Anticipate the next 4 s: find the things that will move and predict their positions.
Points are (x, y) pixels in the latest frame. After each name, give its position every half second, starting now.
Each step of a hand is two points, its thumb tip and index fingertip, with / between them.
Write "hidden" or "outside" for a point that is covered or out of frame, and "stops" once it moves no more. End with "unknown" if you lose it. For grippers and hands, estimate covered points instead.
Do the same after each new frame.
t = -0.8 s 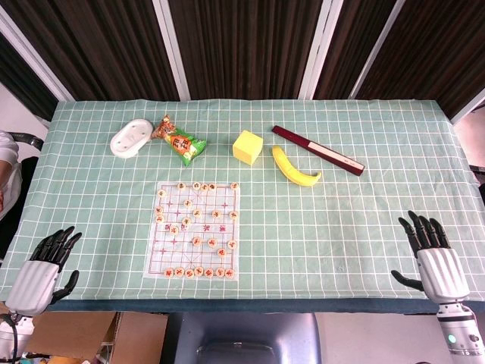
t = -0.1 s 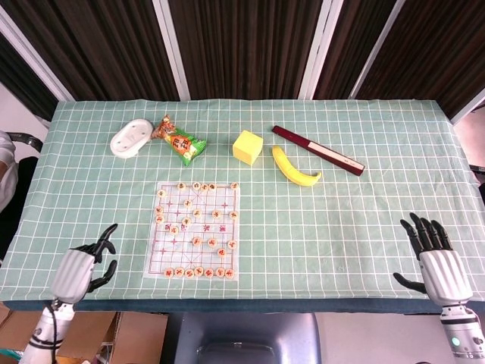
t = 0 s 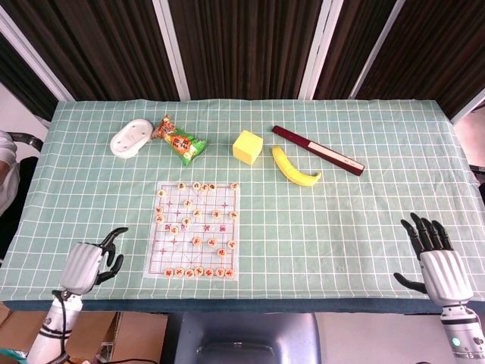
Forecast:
round wooden Chinese chess piece with red character: (174, 230) (174, 230) (174, 230) (174, 230) (174, 230) (174, 228) (174, 223) stops
left robot hand: (122, 255)/(127, 229) (156, 239)/(161, 220) (164, 236)/(168, 221) (171, 235)/(174, 222) (174, 235)/(176, 223) (174, 233)/(176, 222) (174, 228)/(176, 217) (175, 228)/(178, 208) (149, 241)/(152, 211)

